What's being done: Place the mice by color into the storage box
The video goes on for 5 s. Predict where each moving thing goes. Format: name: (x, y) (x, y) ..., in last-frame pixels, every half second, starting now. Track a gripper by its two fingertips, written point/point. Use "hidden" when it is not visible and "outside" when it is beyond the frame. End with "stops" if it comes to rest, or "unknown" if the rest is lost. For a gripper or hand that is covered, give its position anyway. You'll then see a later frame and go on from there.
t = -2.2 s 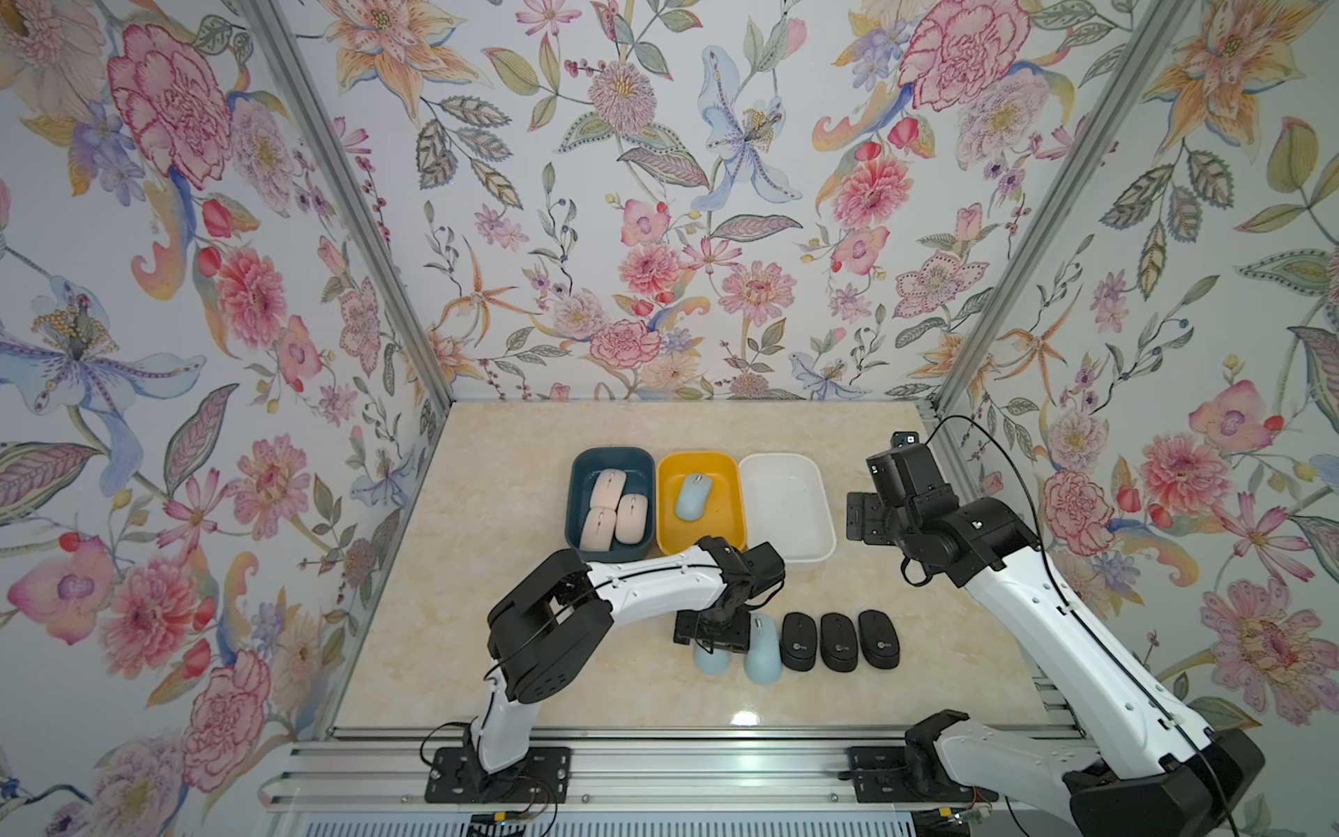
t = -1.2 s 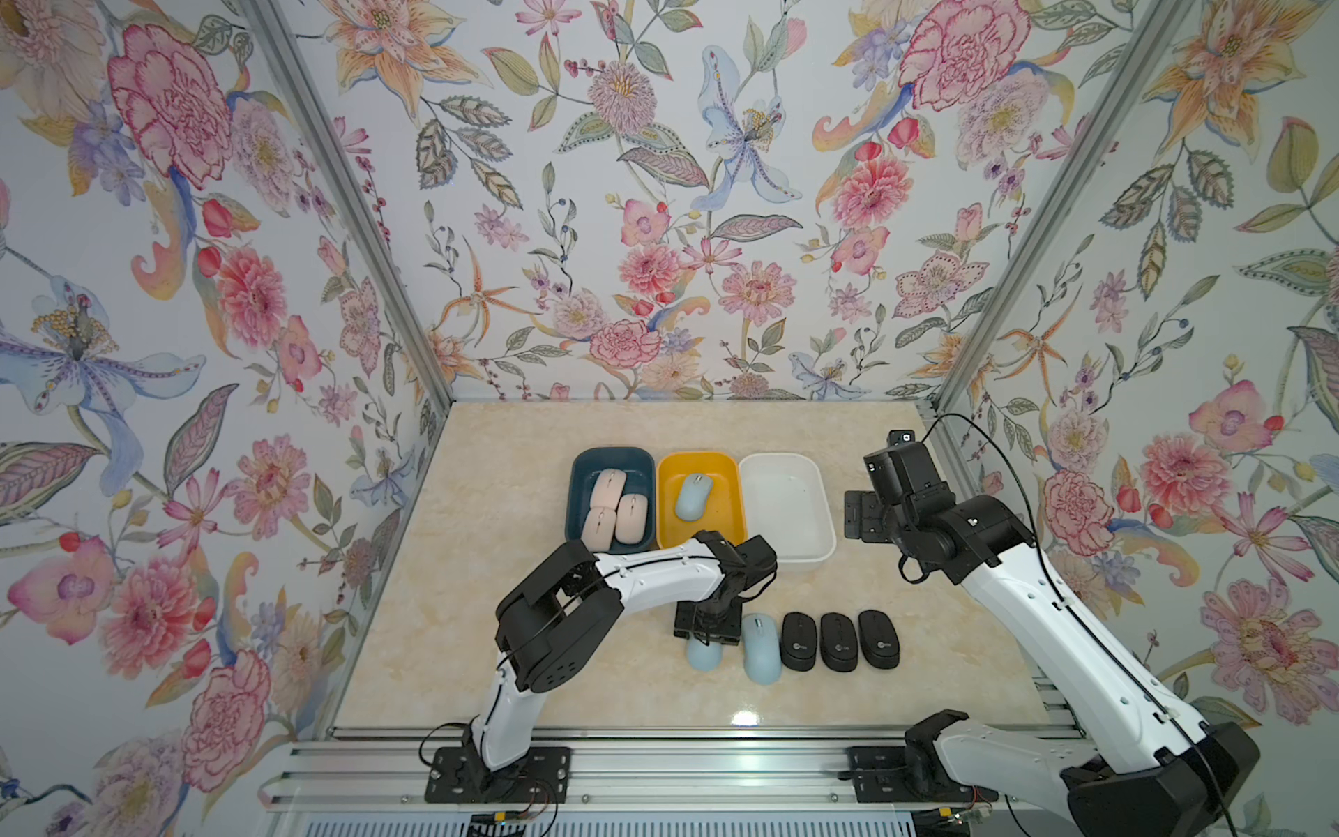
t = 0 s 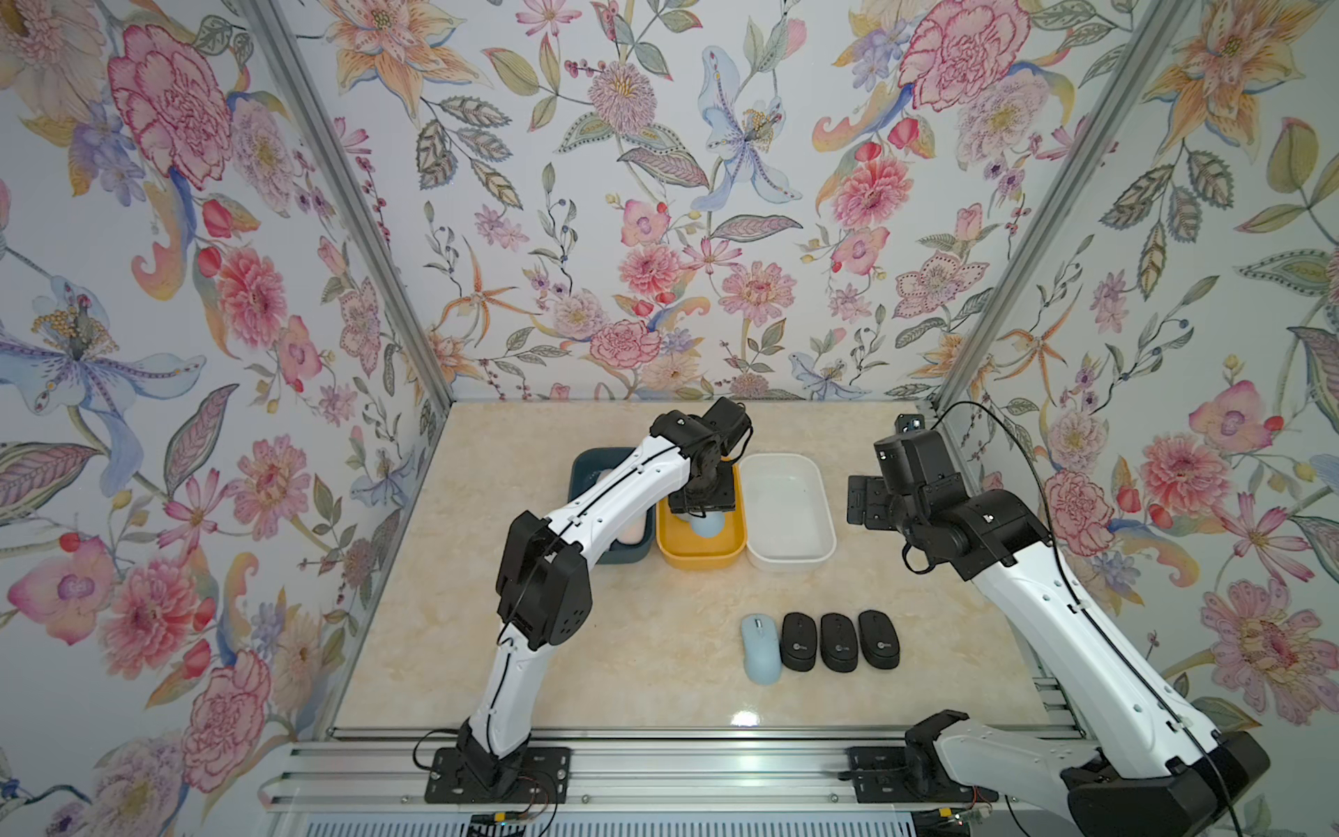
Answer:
light blue mouse: (705, 508) (697, 517) (688, 523) (686, 529) (686, 529) hidden hidden hidden (686, 529) stops
robot's left gripper: (691, 506)/(723, 505) (682, 512)/(712, 512) (674, 519)/(703, 520) (671, 525)/(704, 525) (675, 511)/(713, 511) (697, 551)/(742, 553) (731, 638)/(778, 644) (745, 658)/(791, 662) (742, 661)/(785, 666) (732, 646)/(773, 649) (729, 651)/(769, 655)
robot's right gripper: (858, 491)/(924, 493) (859, 495)/(926, 496) (861, 494)/(927, 496) (861, 501)/(927, 502) (863, 501)/(930, 502) (876, 500)/(944, 504) (884, 504)/(953, 511) (886, 507)/(955, 513) stops

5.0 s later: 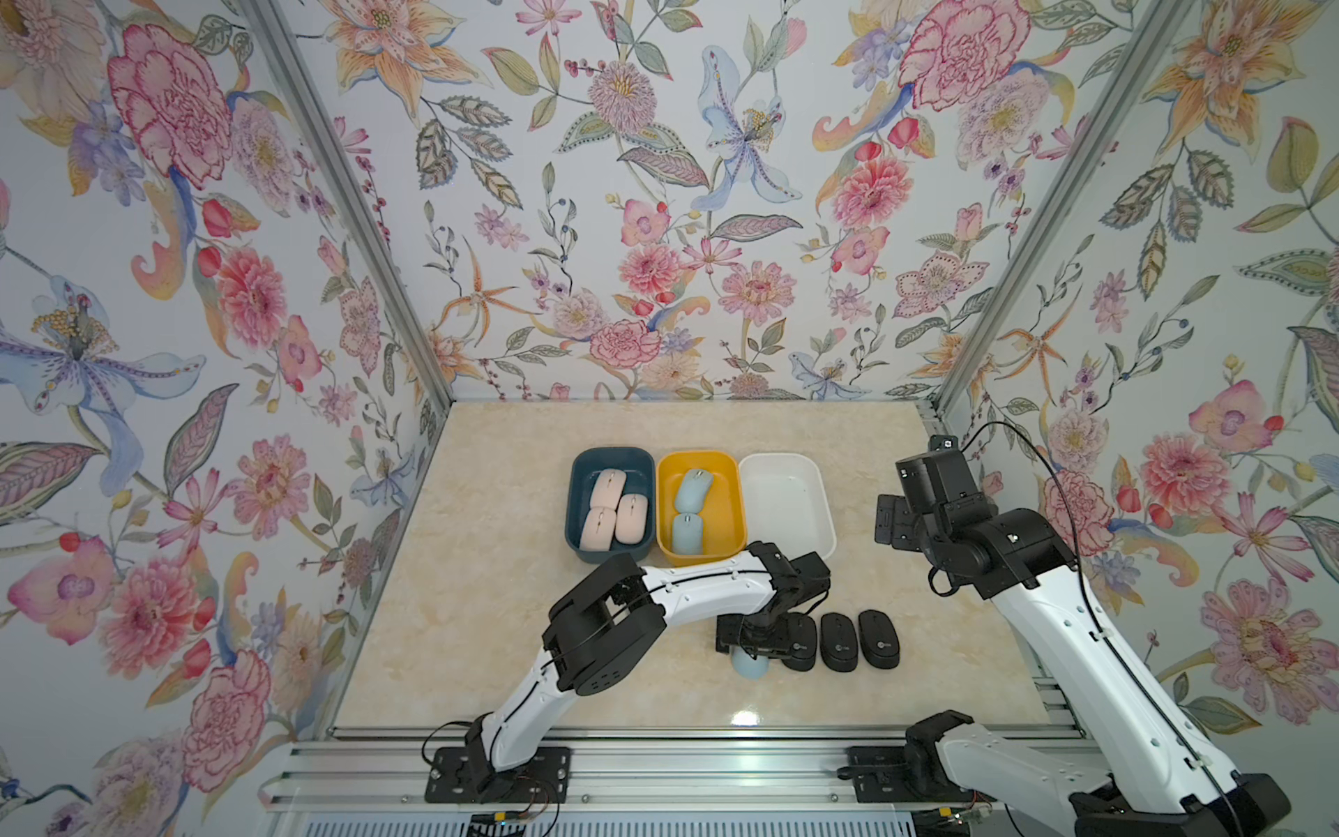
light blue mouse: (749, 647) (751, 647) (741, 644) (733, 593) (713, 525) stops
robot's left gripper: (729, 651)/(769, 655) (735, 649)/(768, 653) (724, 647)/(757, 652) (715, 588)/(749, 587) (696, 527)/(729, 524) (691, 518)/(720, 517) (697, 525)/(726, 525) (695, 526)/(728, 526) (692, 491)/(730, 490) (678, 544)/(718, 550) (645, 583)/(689, 581)
robot's right gripper: (891, 513)/(961, 520) (891, 513)/(961, 520) (889, 512)/(959, 519) (885, 506)/(954, 513) (885, 505)/(955, 512) (891, 510)/(961, 517) (907, 525)/(977, 534) (907, 530)/(977, 541) (901, 532)/(970, 541) (891, 564)/(952, 569) (856, 621)/(915, 621)

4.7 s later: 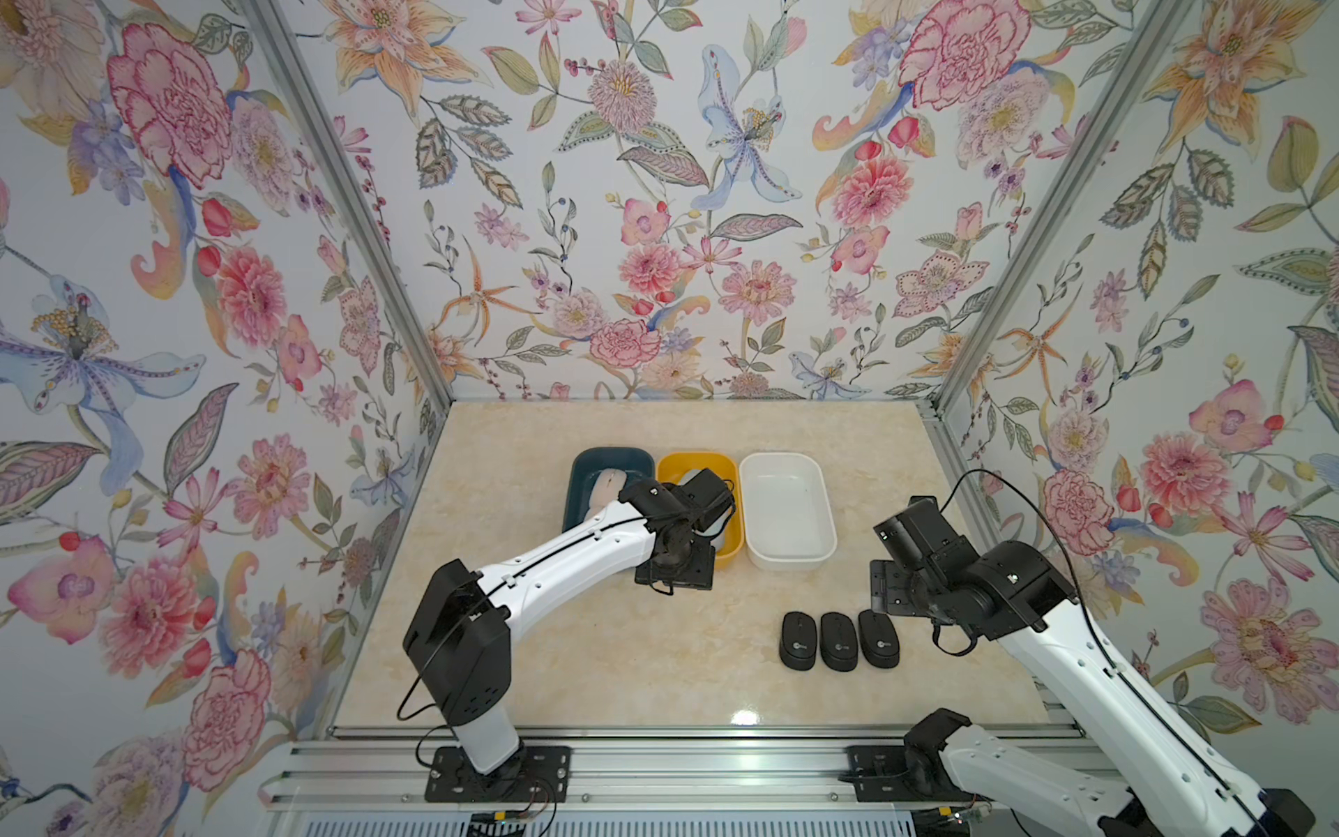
black mouse: (879, 638) (879, 638) (879, 638) (879, 638) (879, 638) (878, 638) (875, 633) (875, 621) (881, 589) (864, 533) (818, 496)
robot's left gripper: (661, 577)/(701, 581) (640, 588)/(684, 585) (627, 600)/(671, 595) (627, 597)/(670, 592) (623, 597)/(666, 591) (622, 597)/(665, 589) (620, 595)/(662, 586) (619, 594)/(661, 585) (619, 595)/(661, 587) (619, 596)/(661, 587) (616, 583)/(657, 573)
robot's right gripper: (881, 585)/(942, 588) (856, 641)/(916, 644) (865, 651)/(920, 664) (865, 644)/(917, 661) (860, 639)/(908, 656) (856, 637)/(899, 652) (856, 635)/(894, 647) (857, 621)/(891, 631) (866, 590)/(903, 601) (847, 524)/(883, 532) (796, 489)/(828, 493)

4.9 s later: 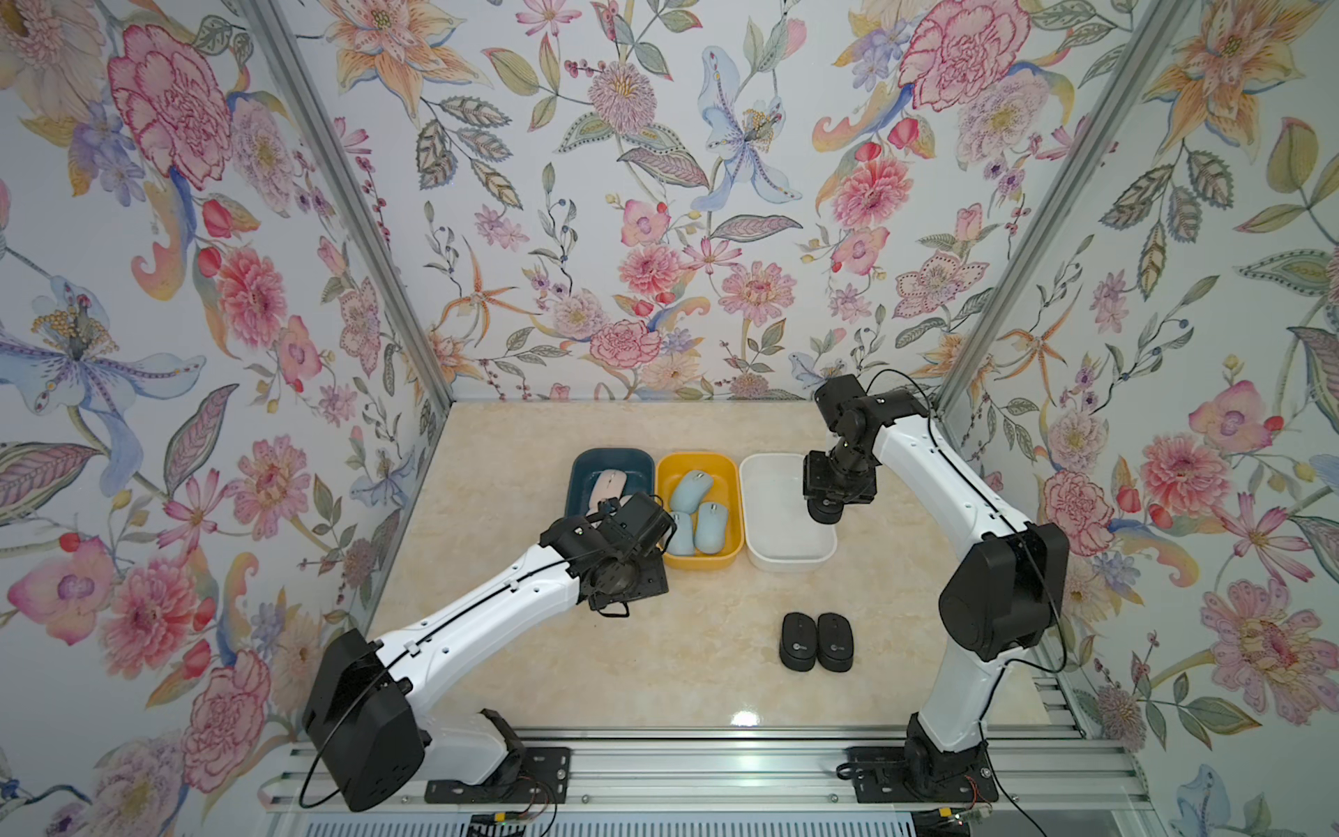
black mouse: (824, 498) (795, 488) (783, 490) stops
robot's left gripper: (615, 589)/(656, 579) (605, 575)/(646, 562) (600, 574)/(641, 560) (594, 572)/(636, 558) (590, 574)/(633, 560) (591, 570)/(635, 557) (602, 552)/(647, 543) (609, 555)/(653, 549) (608, 561)/(652, 555) (603, 569)/(647, 562) (602, 569)/(646, 562)
robot's right gripper: (806, 496)/(840, 501) (776, 488)/(806, 491) (766, 488)/(795, 491) (763, 493)/(791, 496) (761, 494)/(792, 496) (760, 487)/(794, 489) (800, 462)/(842, 466) (844, 569)/(890, 575) (836, 621)/(882, 626) (829, 654)/(875, 659) (819, 650)/(864, 654)

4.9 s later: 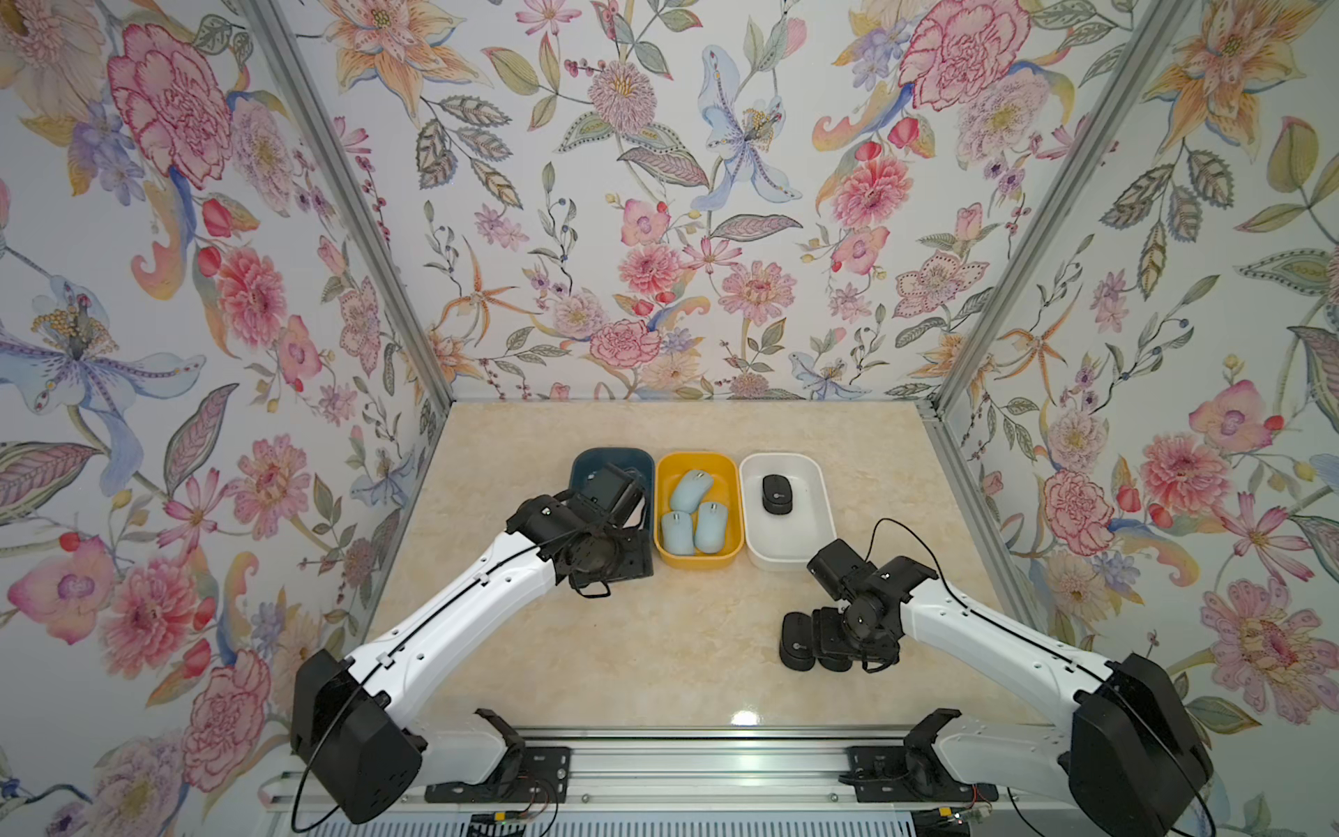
black mouse: (835, 642) (835, 642) (837, 642) (839, 641) (825, 582) (809, 520) (800, 510) (795, 504) (797, 508) (793, 513) (795, 525)
robot's right gripper: (819, 649)/(864, 654) (818, 643)/(861, 648) (818, 649)/(860, 654) (819, 648)/(853, 651) (817, 598)/(852, 600) (788, 523)/(821, 523) (786, 511)/(817, 511) (778, 507)/(807, 507) (781, 515)/(810, 516) (778, 518)/(807, 519) (777, 529)/(810, 530)

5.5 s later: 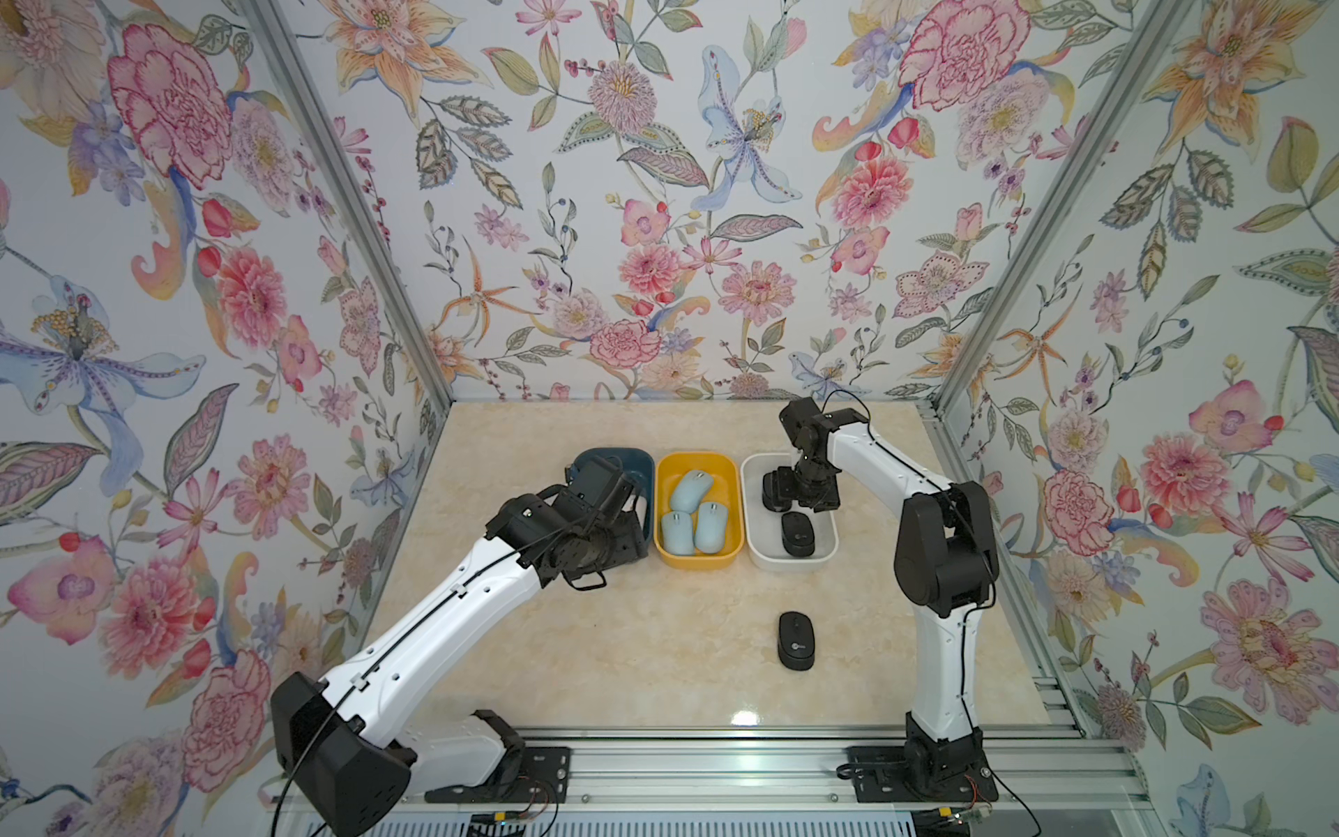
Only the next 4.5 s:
black mouse: (795, 640) (795, 640) (795, 640) (795, 640) (795, 640) (795, 640) (795, 640) (789, 642) (787, 627) (792, 558)
robot's right gripper: (777, 508)/(812, 509) (796, 481)/(836, 482) (809, 550)/(851, 551) (806, 617)/(849, 616) (789, 636)/(833, 636) (776, 645)/(819, 644) (765, 638)/(807, 636) (767, 637)/(801, 636) (769, 627)/(802, 625) (766, 552)/(800, 550)

